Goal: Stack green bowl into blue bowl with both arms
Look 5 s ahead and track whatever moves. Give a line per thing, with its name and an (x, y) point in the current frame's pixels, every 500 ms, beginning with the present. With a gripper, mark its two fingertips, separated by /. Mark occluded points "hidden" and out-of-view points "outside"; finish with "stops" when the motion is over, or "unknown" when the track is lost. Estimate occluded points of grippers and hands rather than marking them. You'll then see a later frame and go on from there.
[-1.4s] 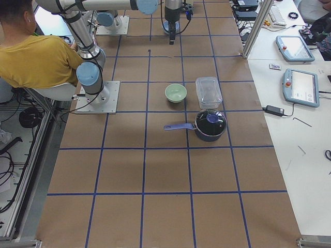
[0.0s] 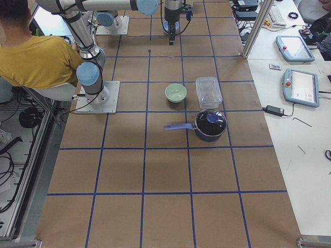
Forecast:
blue bowl: (171, 27) (171, 27) (171, 27) (171, 27) (171, 27) (171, 27) (171, 27) hidden hidden (173, 27) (173, 34)
robot's left gripper: outside outside outside outside outside outside outside/(175, 2) (170, 11)/(171, 16) (170, 20)/(171, 25) (171, 25)/(171, 26) (173, 29)/(173, 29)
robot's right gripper: (170, 35)/(171, 45) (170, 35)/(171, 45) (170, 35)/(171, 45) (170, 35)/(171, 45) (170, 35)/(171, 45) (170, 35)/(171, 45) (171, 37)/(172, 47) (177, 61)/(176, 71) (183, 73)/(183, 83) (182, 78)/(183, 88) (181, 82)/(182, 91)

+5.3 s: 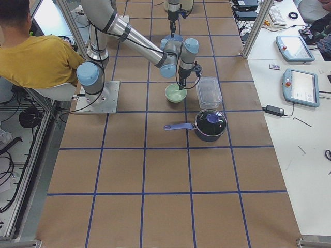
green bowl: (176, 93) (180, 90) (184, 87) (186, 79) (186, 69) (182, 60) (176, 52) (173, 48) (172, 49) stops
blue bowl: (173, 41) (172, 46) (171, 50) stops
robot's left gripper: (172, 38)/(172, 38) (169, 47)/(169, 47) (169, 47)/(169, 47) (174, 30)/(176, 35) outside/(179, 4) outside stops
robot's right gripper: (180, 87)/(180, 90) (182, 86)/(182, 87) (185, 81)/(185, 81) (186, 78)/(186, 79) (187, 68)/(187, 69) (182, 49)/(182, 50) (177, 42)/(177, 43) (175, 43)/(175, 44) (176, 43)/(175, 45) (182, 36)/(179, 43) (189, 38)/(187, 46)

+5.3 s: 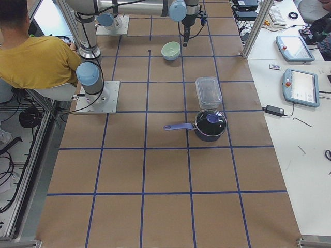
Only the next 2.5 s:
robot's right gripper: (185, 38)/(185, 47) (176, 39)/(176, 49) (170, 37)/(170, 46) (168, 35)/(167, 45) stops

